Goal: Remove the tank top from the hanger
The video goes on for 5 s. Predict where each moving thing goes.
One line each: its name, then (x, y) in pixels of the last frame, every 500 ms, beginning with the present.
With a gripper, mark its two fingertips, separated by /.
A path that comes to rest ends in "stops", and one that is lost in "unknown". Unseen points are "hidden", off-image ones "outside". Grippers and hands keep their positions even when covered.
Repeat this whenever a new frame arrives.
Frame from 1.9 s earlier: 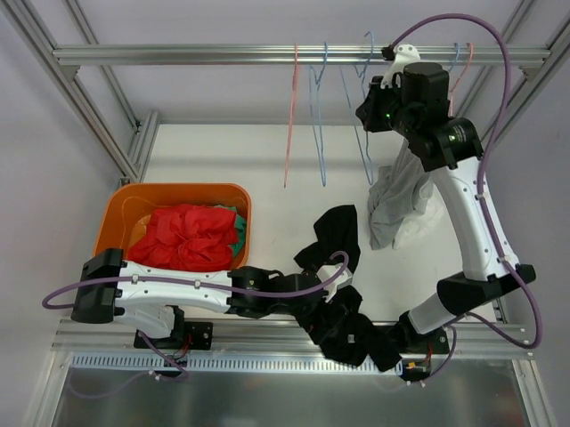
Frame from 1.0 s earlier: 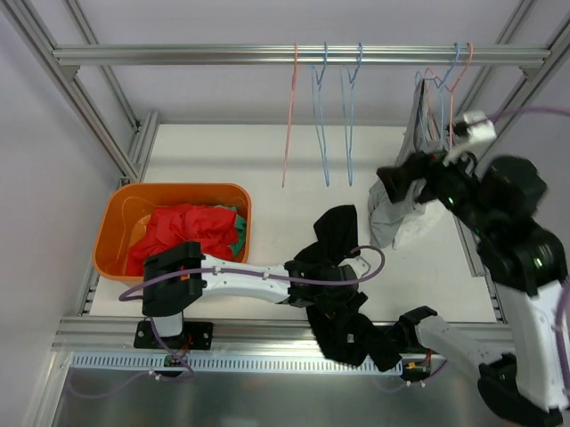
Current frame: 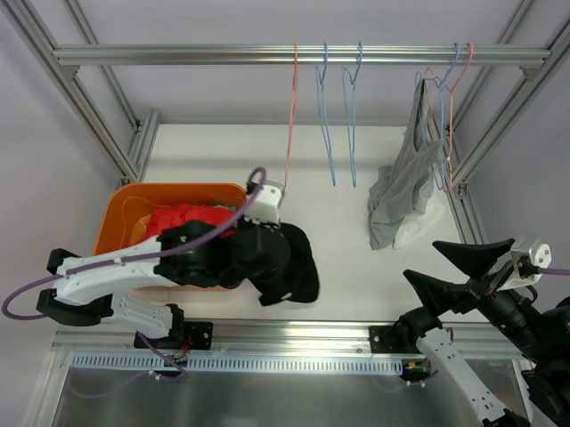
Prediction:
black tank top: (283, 264) (211, 172) (189, 221) (152, 210) (185, 224) (201, 237) (198, 235) stops
grey tank top: (403, 181) (403, 181) (403, 181) (403, 181) (403, 181) (403, 181) (403, 181) (403, 181) (398, 178) (392, 180) (391, 175)
blue wire hanger: (436, 116) (436, 116) (436, 116) (436, 116) (436, 116) (436, 116) (436, 116) (436, 116) (426, 111) (408, 114) (406, 103)
robot's left gripper: (273, 238)/(275, 239) (177, 155)/(178, 155) (163, 218)/(164, 217) (112, 181)/(114, 180) (171, 190)/(173, 190) (209, 243)/(210, 243) (185, 218)/(217, 205) (186, 236)/(215, 240) (190, 246)/(218, 254) (194, 245)/(221, 254) (209, 236)/(231, 248)
robot's right gripper: (406, 268)/(435, 242) (405, 265)/(434, 239) (395, 256)/(423, 233) (387, 247)/(414, 226) (385, 247)/(412, 226) (379, 238)/(406, 222) (410, 186)/(452, 180) (423, 131)/(448, 129) (429, 125)/(429, 125) (414, 122)/(414, 122) (415, 111)/(415, 111)

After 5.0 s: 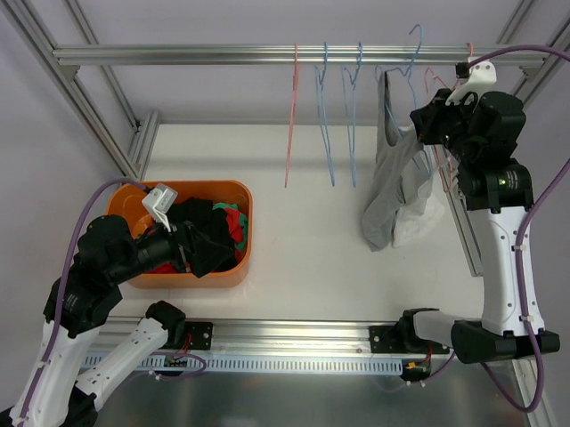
grey tank top: (391, 174) (393, 185) (395, 227) (393, 270) (374, 260) (370, 285) (370, 288) (363, 279) (363, 280) (358, 284) (357, 284)
blue wire hanger: (406, 102) (417, 141) (425, 210) (433, 266) (411, 278) (411, 283) (408, 163) (433, 125) (433, 138) (411, 149) (414, 174)
robot's left gripper: (210, 236)/(232, 249) (231, 216)/(246, 234) (332, 173)/(356, 203) (382, 180)/(383, 181) (317, 173)/(318, 173) (312, 208)/(312, 208) (323, 284)/(323, 284) (292, 273)/(293, 273) (303, 285)/(303, 285) (302, 296)/(303, 296) (267, 278)/(298, 287)
robot's right gripper: (414, 112)/(415, 112) (430, 146)/(430, 146) (443, 248)/(443, 247) (460, 311)/(460, 311) (440, 309)/(440, 308) (453, 335)/(453, 334) (418, 212)/(418, 211) (430, 173)/(430, 173) (431, 190)/(432, 190) (408, 192)/(408, 192) (422, 213)/(422, 213)

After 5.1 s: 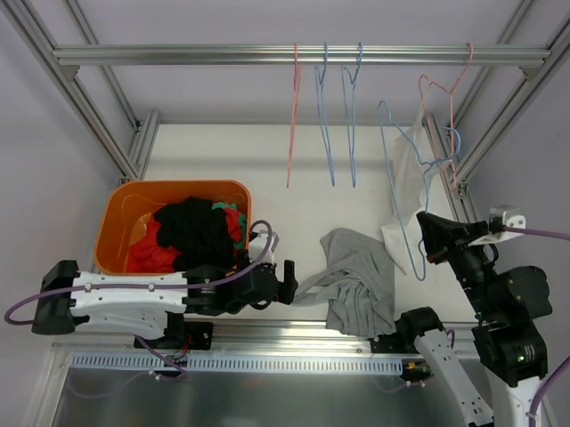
grey tank top: (356, 284) (356, 284) (356, 284) (356, 284) (356, 284) (356, 284) (341, 286) (292, 266) (231, 227) (205, 236) (211, 234)
blue wire hanger: (415, 180) (398, 148) (387, 120) (389, 109) (381, 107) (376, 110) (367, 110) (368, 110) (372, 110) (365, 110) (364, 110)
robot's left gripper: (265, 274)/(296, 284) (274, 277)/(302, 296) (291, 291)/(315, 317) (292, 291)/(316, 317) (303, 286)/(328, 312) (343, 285)/(369, 311) (356, 288)/(364, 294) (302, 261)/(304, 262) (209, 205)/(211, 204) (207, 224)/(209, 223) (212, 237)/(227, 233)
robot's right gripper: (420, 212)/(421, 211) (399, 144)/(400, 144) (392, 135)/(393, 135) (398, 120)/(398, 120) (380, 124)/(380, 124) (411, 166)/(450, 166) (421, 275)/(456, 251) (414, 293)/(446, 266) (414, 287)/(446, 261) (393, 259)/(423, 240) (399, 234)/(432, 220)

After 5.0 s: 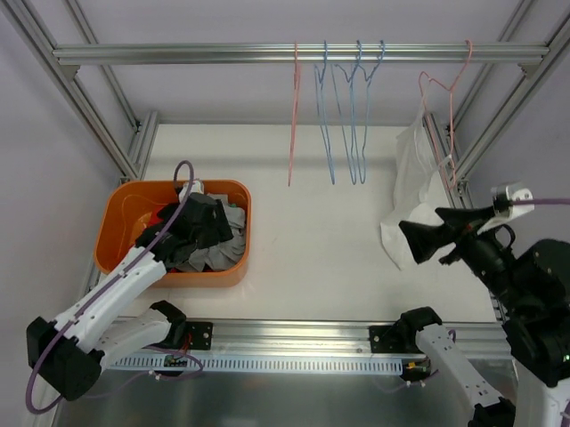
white tank top: (411, 197) (411, 197) (406, 186) (401, 172) (398, 176) (395, 243) (391, 289) (380, 296) (373, 297) (366, 289) (347, 275)
pink wire hanger: (445, 115) (445, 115) (440, 105) (433, 94) (434, 128) (435, 226) (445, 270) (443, 270) (433, 268) (422, 271) (419, 254)
robot's left gripper: (206, 235)/(228, 229) (195, 230)/(223, 233) (202, 247)/(227, 258) (204, 250)/(229, 261) (219, 239)/(240, 253) (295, 202)/(310, 234) (387, 182)/(398, 206) (387, 193)/(396, 217) (389, 190)/(392, 196) (354, 181)/(354, 182) (308, 173)/(308, 174)
robot's right gripper: (402, 220)/(437, 208) (431, 130)/(469, 130) (439, 127)/(446, 127) (433, 112)/(433, 112) (432, 148)/(432, 148) (443, 258)/(443, 258) (461, 322)/(461, 321) (452, 303)/(452, 303) (446, 302)/(446, 302) (433, 298)/(434, 298) (432, 315)/(432, 315)

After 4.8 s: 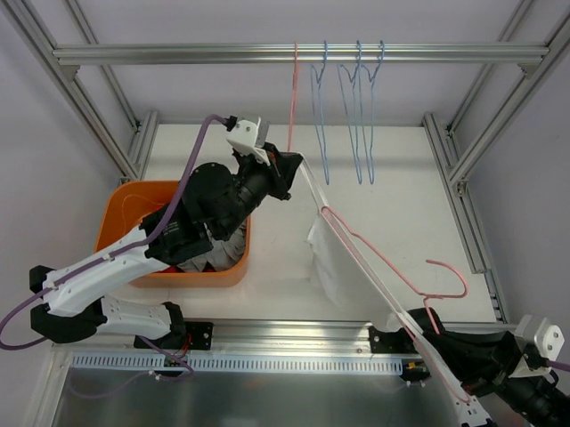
white tank top: (347, 262) (347, 303) (344, 300) (344, 300) (344, 300) (344, 300) (344, 300) (340, 299) (329, 298) (272, 245) (205, 203)
pink wire hanger: (410, 291) (439, 176) (493, 159) (457, 143) (415, 114) (401, 111) (397, 112) (392, 112) stops
robot's left gripper: (301, 155)/(301, 155) (319, 257)/(319, 258) (311, 276)/(311, 276) (292, 260)/(313, 280) (291, 278)/(308, 302) (292, 283)/(309, 307) (310, 283)/(332, 307) (333, 294)/(354, 318) (326, 301)/(327, 302) (272, 237)/(273, 238) (192, 189)/(193, 189)
robot's right gripper: (427, 328)/(427, 328) (431, 223)/(431, 223) (476, 213)/(476, 213) (433, 202)/(434, 202) (415, 118)/(415, 118) (398, 126)/(399, 126) (405, 146)/(443, 149) (423, 241)/(465, 233) (420, 280)/(461, 261) (424, 278)/(464, 260) (420, 272)/(458, 256)

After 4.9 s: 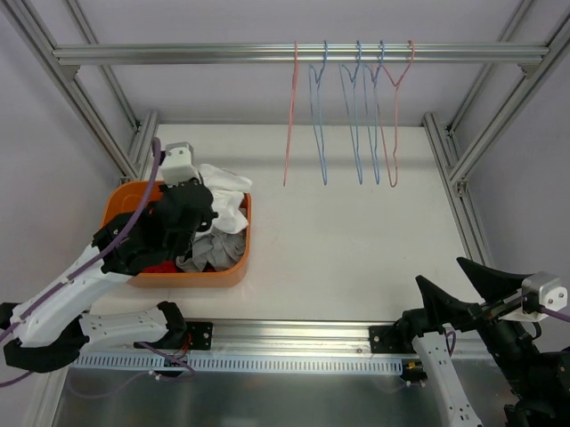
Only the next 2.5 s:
white tank top: (214, 199) (188, 216) (180, 226) stops
robot's left gripper: (205, 191)/(206, 191) (158, 230)/(158, 229) (150, 244)/(176, 224) (137, 228)/(174, 218) (130, 274)/(167, 273) (130, 277)/(167, 275)
robot's right gripper: (421, 274)/(460, 257) (415, 270)/(452, 253) (399, 263)/(432, 249) (412, 258)/(451, 258) (434, 284)/(476, 283) (439, 285)/(482, 285)

